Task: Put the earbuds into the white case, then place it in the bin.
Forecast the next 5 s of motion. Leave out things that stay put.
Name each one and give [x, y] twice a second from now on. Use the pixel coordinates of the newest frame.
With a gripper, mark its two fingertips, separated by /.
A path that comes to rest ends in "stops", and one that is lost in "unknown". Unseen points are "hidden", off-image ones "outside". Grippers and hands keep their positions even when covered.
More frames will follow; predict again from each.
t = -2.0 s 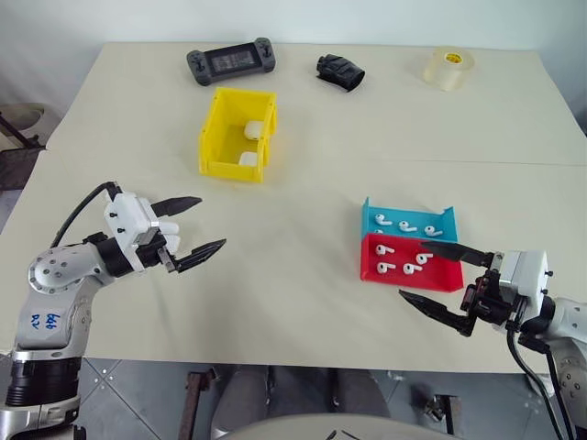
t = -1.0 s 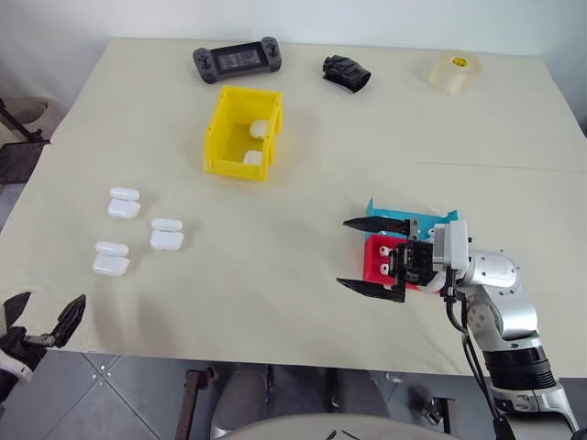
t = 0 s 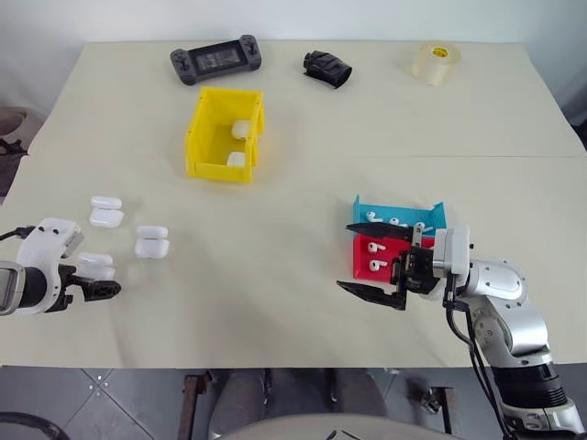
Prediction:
white earbud charging case: [95, 268] [100, 266] [146, 245] [253, 253] [329, 272] [342, 275] [350, 276] stops
white earbud: [425, 228] [427, 228] [427, 229] hidden [441, 234] [441, 233] hidden hidden hidden hidden hidden
left gripper: [101, 266]/[121, 288] [105, 264]/[120, 280] [145, 244]/[164, 263] [250, 237]/[266, 276] [328, 250]/[338, 296] [341, 251]/[351, 301] [349, 251]/[358, 304] stops
right gripper: [346, 226]/[336, 281] [346, 225]/[335, 280] [362, 223]/[349, 276] [426, 237]/[406, 286] [475, 255]/[452, 302] [442, 250]/[428, 297] [415, 247]/[409, 293] [415, 251]/[408, 288] [415, 256]/[408, 284] [413, 264]/[407, 273] [404, 254]/[400, 285]

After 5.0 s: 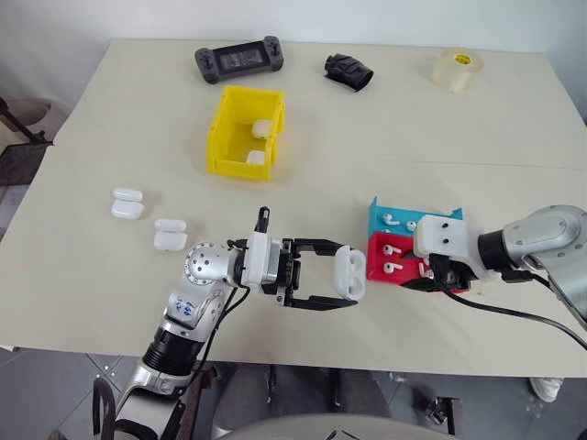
white earbud charging case: [349, 273] [346, 273] [347, 274] [348, 272] [349, 271] [349, 270] [347, 270] [343, 269] [344, 251] [344, 236] [342, 239]
white earbud: [430, 259] [429, 258] [431, 259] [431, 259] [433, 255] [434, 256] [433, 255] [427, 245] [377, 189] [358, 207] [354, 218]
left gripper: [349, 248]/[359, 302] [345, 248]/[354, 302] [346, 249]/[355, 302] [347, 248]/[356, 300] [348, 246]/[357, 299] [349, 246]/[358, 298] [347, 245]/[356, 298] [343, 244]/[350, 300] [342, 229]/[352, 282] [342, 217]/[354, 269] [341, 221]/[351, 272]
right gripper: [404, 254]/[400, 285] [423, 249]/[424, 291] [428, 249]/[427, 272] [430, 247]/[428, 267] [432, 248]/[428, 266] [433, 249]/[429, 266] [430, 248]/[428, 261] [421, 236]/[421, 251] [376, 177]/[366, 192] [359, 195]/[348, 210] [355, 206]/[345, 223]

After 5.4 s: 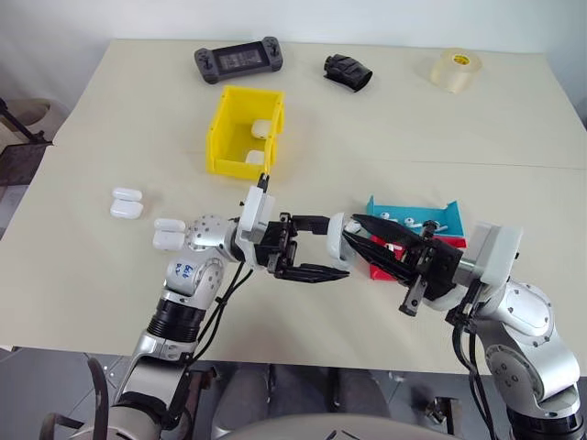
white earbud charging case: [341, 241] [337, 244] [332, 250] [335, 260] [341, 264] [341, 265] [339, 263] [340, 262] [340, 259] [337, 248] [340, 229]
white earbud: [351, 227] [344, 231] [339, 238] [341, 249] [348, 253] [347, 254] [345, 252] [345, 251] [345, 248] [343, 237] [346, 218]
white earbud: [438, 227] [438, 227] [436, 226] [437, 225] [436, 224] [436, 224] [437, 225] [439, 217] [439, 215] [435, 203] [410, 183]
left gripper: [340, 225]/[349, 274] [335, 226]/[345, 276] [331, 230]/[342, 281] [334, 239]/[344, 291] [341, 244]/[353, 295] [340, 246]/[353, 296] [338, 244]/[351, 293] [339, 243]/[351, 292] [339, 240]/[352, 289] [335, 229]/[349, 278] [338, 211]/[352, 261]
right gripper: [352, 215]/[343, 233] [396, 211]/[378, 238] [452, 212]/[426, 248] [466, 188]/[439, 229] [460, 183]/[450, 223] [441, 189]/[437, 227] [430, 198]/[431, 232] [432, 210]/[433, 223] [432, 210]/[433, 221] [428, 196]/[427, 210] [411, 172]/[402, 187]

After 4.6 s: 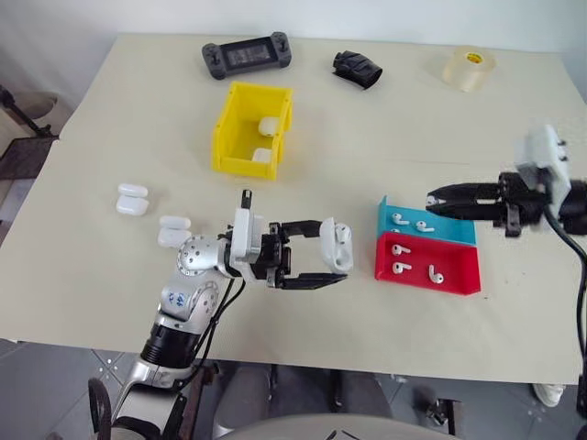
white earbud charging case: [337, 246] [340, 225] [344, 226] [344, 226] [340, 225] [339, 233] [337, 253] [343, 238] [270, 146] [247, 128] [245, 147]
white earbud: [342, 235] [347, 214] [351, 214] [352, 214] [348, 215] [348, 224] hidden hidden hidden hidden hidden
white earbud: [434, 201] [404, 179] [353, 216] [353, 226] [347, 234] [347, 242] hidden hidden hidden hidden hidden
left gripper: [335, 226]/[349, 276] [338, 207]/[353, 257] [342, 210]/[356, 260] [342, 210]/[356, 260] [338, 210]/[349, 255] [338, 215]/[342, 254] [340, 236]/[336, 271] [344, 219]/[342, 258] [260, 140]/[283, 164] [236, 121]/[266, 137] [227, 138]/[267, 157]
right gripper: [427, 193]/[426, 208] [406, 167]/[396, 181] [355, 204]/[346, 220] [354, 215]/[345, 230] [365, 225]/[356, 245] [391, 236]/[382, 255] [339, 253]/[337, 258] [366, 272]/[363, 276] [418, 245]/[401, 265] [444, 223]/[405, 263] [437, 217]/[399, 258]

